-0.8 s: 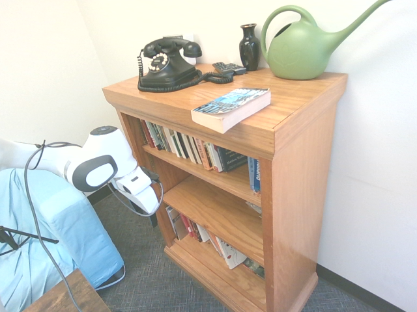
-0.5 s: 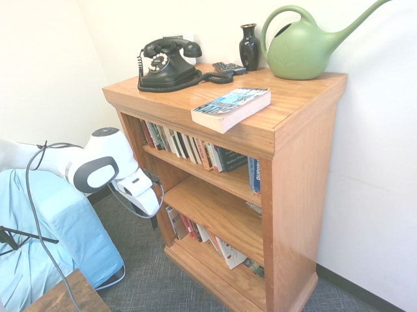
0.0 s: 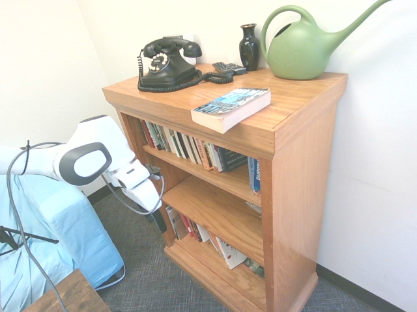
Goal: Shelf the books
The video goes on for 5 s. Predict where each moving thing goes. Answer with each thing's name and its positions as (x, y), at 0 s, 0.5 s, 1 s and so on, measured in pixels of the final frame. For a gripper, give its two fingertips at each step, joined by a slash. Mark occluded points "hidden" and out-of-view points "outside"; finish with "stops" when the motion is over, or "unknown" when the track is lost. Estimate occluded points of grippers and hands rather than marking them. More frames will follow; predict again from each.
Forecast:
gripper: (164, 229)/(152, 220) (166, 207)/(159, 206) (166, 158)/(164, 174) (186, 127)/(185, 155) (200, 115)/(199, 144) (208, 103)/(206, 132) (222, 109)/(219, 137) (228, 104)/(224, 132) (230, 106)/(226, 129) (231, 114)/(229, 124) (213, 111)/(212, 117)

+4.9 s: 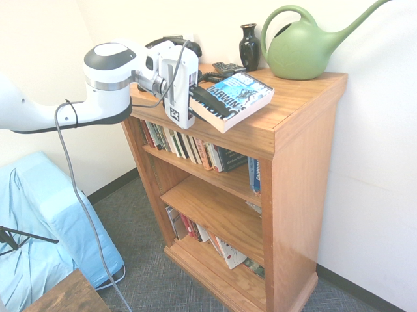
blue paperback book: (232, 101) (193, 137) (153, 174) (178, 177) (202, 178) (213, 172) (215, 164) (221, 162) (223, 162) stops
gripper: (224, 114)/(223, 120) (154, 129)/(154, 132) (147, 197)/(145, 197) (175, 218)/(173, 217) (199, 202)/(196, 201) (211, 194)/(208, 193) (213, 185)/(210, 184) (220, 182)/(217, 181) (220, 183)/(217, 182) (223, 182)/(220, 181) (225, 179)/(221, 178)

